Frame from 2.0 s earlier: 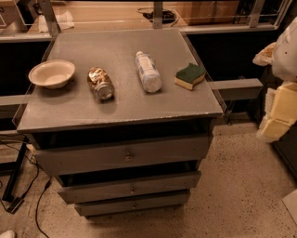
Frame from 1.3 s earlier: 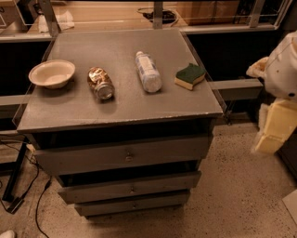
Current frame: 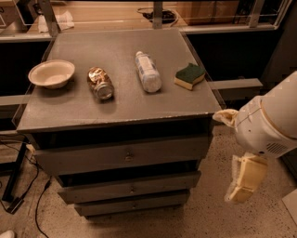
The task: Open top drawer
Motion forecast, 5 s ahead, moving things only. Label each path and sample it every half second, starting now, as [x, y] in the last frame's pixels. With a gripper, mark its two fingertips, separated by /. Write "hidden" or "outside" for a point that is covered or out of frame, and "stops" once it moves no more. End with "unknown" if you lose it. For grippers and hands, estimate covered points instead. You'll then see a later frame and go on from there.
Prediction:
white gripper with yellow fingers: [214, 117]/[229, 200] [197, 128]/[208, 208] [181, 140]/[188, 217] [172, 135]/[179, 206] [169, 134]/[176, 200] [170, 134]/[176, 196] [170, 134]/[175, 192] [170, 131]/[175, 186] [170, 131]/[174, 185] [170, 133]/[174, 187] [169, 136]/[176, 192]

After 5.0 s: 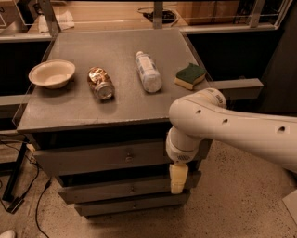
gray wooden drawer with knob: [124, 146] [124, 149] [124, 149] [124, 149] [124, 149] [124, 149] [124, 149] [124, 149] [124, 153] [124, 160] [125, 169]
white gripper with yellow fingers: [169, 136]/[176, 192] [175, 148]/[187, 211] [180, 155]/[194, 223] [174, 143]/[184, 206] [167, 135]/[175, 195] [166, 136]/[173, 193] [165, 137]/[171, 192] [165, 140]/[172, 195] [167, 147]/[175, 203] [170, 155]/[180, 212] [176, 164]/[188, 224]

